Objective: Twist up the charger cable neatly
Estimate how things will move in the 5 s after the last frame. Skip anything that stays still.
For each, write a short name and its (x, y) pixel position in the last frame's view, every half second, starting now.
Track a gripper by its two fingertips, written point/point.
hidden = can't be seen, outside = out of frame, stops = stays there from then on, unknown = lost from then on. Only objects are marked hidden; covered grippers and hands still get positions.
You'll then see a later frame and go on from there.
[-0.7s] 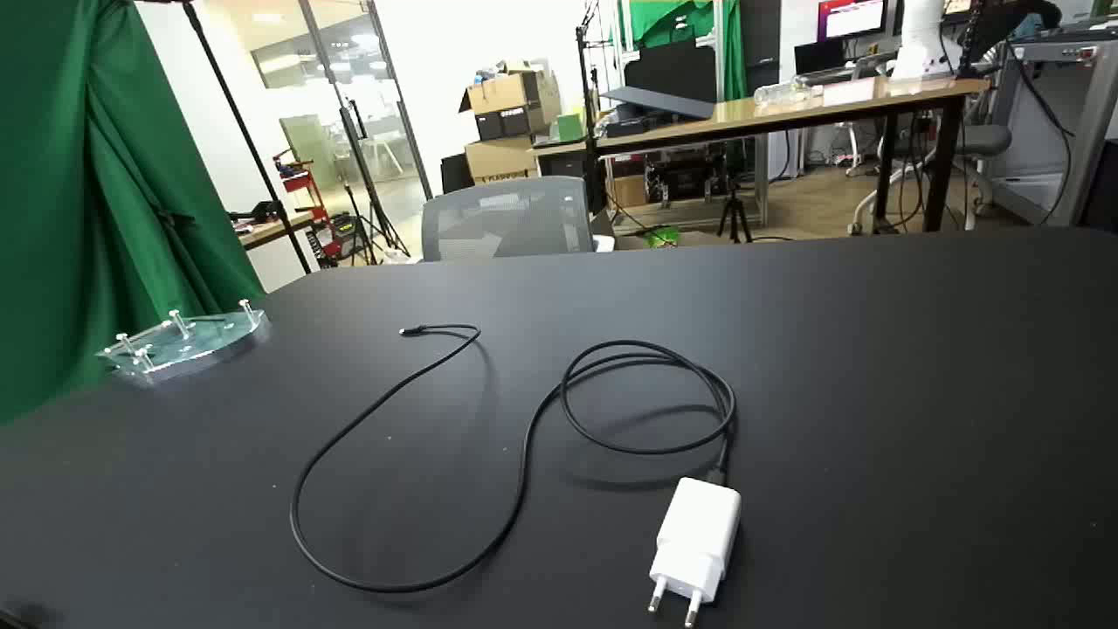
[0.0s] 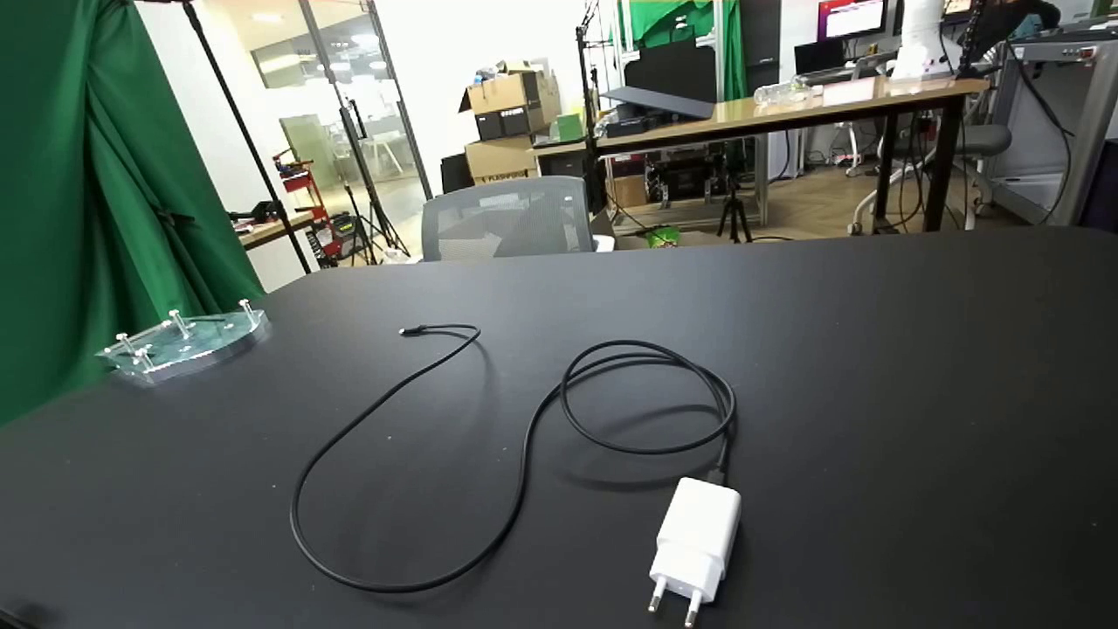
gripper: outside outside outside outside (495, 94)/(389, 131) (477, 188)/(381, 201) (477, 274)/(384, 281) (492, 351)/(403, 352) (492, 360)/(405, 362) (502, 368)/(439, 372) (480, 365)/(461, 367)

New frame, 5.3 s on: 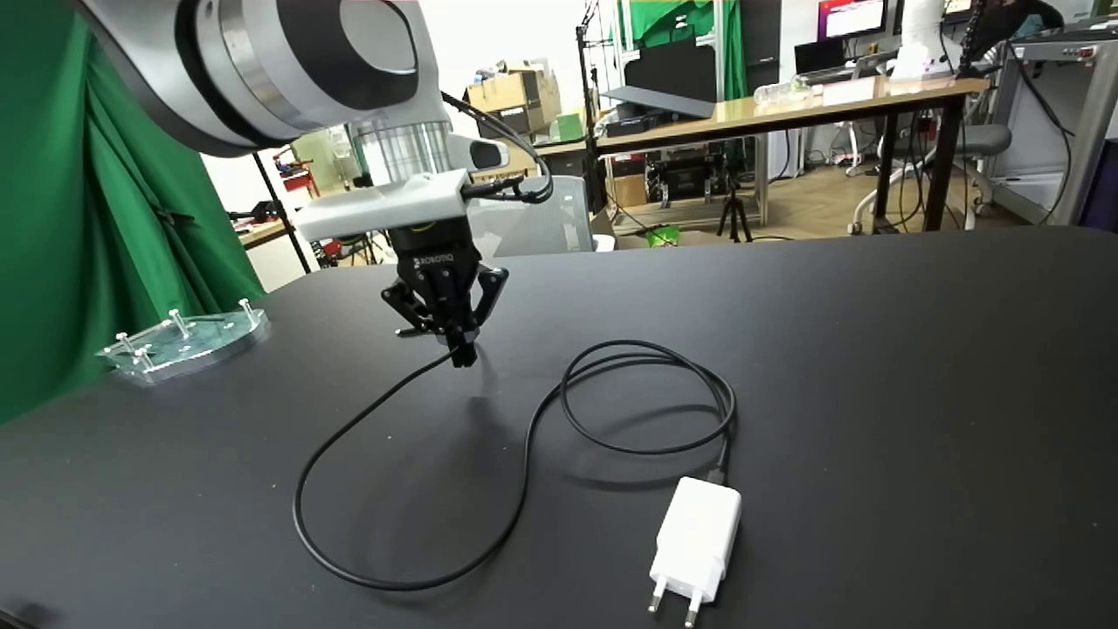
black charger cable: (526, 437) (485, 441) (397, 438) (378, 428) (456, 425) (477, 446) (473, 466) (477, 470) stops
white charger plug: (695, 542) (696, 544) (702, 549) (705, 553) (707, 558) stops
gripper: (469, 363)/(464, 363) (429, 347)/(424, 347) (403, 303)/(399, 303) (424, 318)/(421, 315) (568, 315)/(565, 310) (561, 395)/(559, 388) (552, 444)/(551, 437) (585, 444)/(582, 438) (593, 422)/(576, 392) (583, 390)/(540, 343) (569, 285)/(519, 286)

